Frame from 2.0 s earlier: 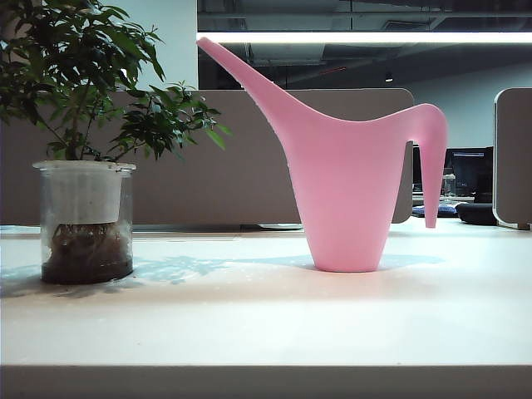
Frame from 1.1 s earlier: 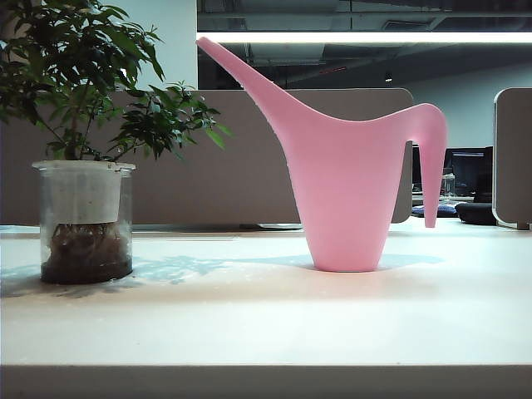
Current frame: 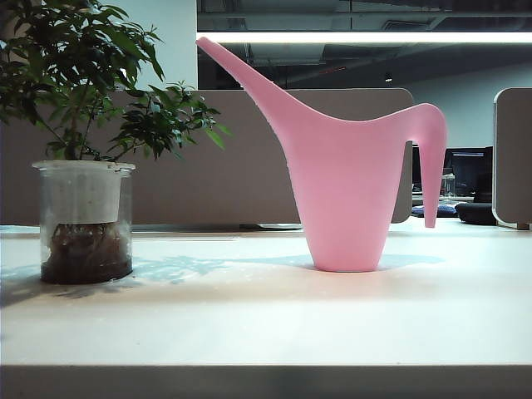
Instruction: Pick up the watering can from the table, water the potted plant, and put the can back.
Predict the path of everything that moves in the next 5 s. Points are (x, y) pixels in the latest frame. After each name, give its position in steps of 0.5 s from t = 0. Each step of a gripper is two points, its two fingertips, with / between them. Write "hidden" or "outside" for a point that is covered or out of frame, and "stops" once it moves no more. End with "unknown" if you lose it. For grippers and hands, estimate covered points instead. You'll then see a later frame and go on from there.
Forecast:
pink watering can: (345, 166) (345, 166) (345, 166) (345, 166) (351, 164) (355, 165) (356, 164) (357, 113) (322, 69) (308, 78) (300, 70)
robot's right gripper: outside (481, 91)/outside (422, 177)/(475, 175) (406, 165)/(456, 163) (417, 162)/(451, 160) (425, 167)/(446, 165) (426, 153)/(445, 151) (439, 88)/(458, 82) (381, 15)/(398, 3) outside outside

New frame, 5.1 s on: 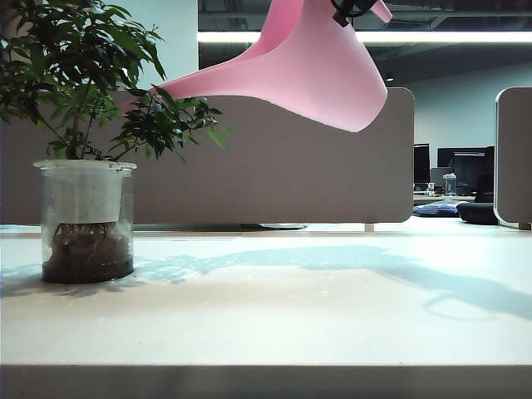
pink watering can: (299, 69) (292, 65) (297, 68) (338, 58) (362, 84) (359, 131) (361, 161) (363, 165) stops
robot's right gripper: outside outside outside (394, 27)/(412, 17) (438, 85)/(457, 86) (435, 141)/(455, 143) (439, 157)/(460, 157) (438, 166)/(465, 167) (443, 154)/(473, 156) (479, 96)/(512, 98) outside

